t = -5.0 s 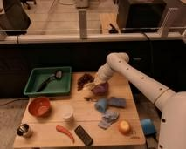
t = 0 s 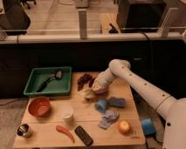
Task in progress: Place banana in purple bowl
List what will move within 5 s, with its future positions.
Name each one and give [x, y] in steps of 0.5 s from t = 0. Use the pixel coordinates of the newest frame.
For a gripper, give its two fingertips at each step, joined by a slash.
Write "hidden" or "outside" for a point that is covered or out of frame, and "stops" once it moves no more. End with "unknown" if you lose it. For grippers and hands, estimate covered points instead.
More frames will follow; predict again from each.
yellow banana: [90, 92] [88, 94] [85, 96] [84, 95] [85, 90] [88, 87] [92, 86] [95, 88] stops
robot's right gripper: [93, 88]/[92, 87] [91, 90]/[90, 89] [88, 92]/[88, 91] [85, 93]/[85, 92] [89, 87]/[89, 86] [94, 87]/[92, 81] [99, 90]/[95, 75] stops

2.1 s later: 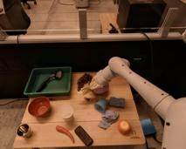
yellow banana: [86, 89] [89, 87] [93, 86] [96, 88] stops
robot's right gripper: [90, 87]/[90, 86] [95, 87]/[93, 79] [99, 90]/[95, 74] stops

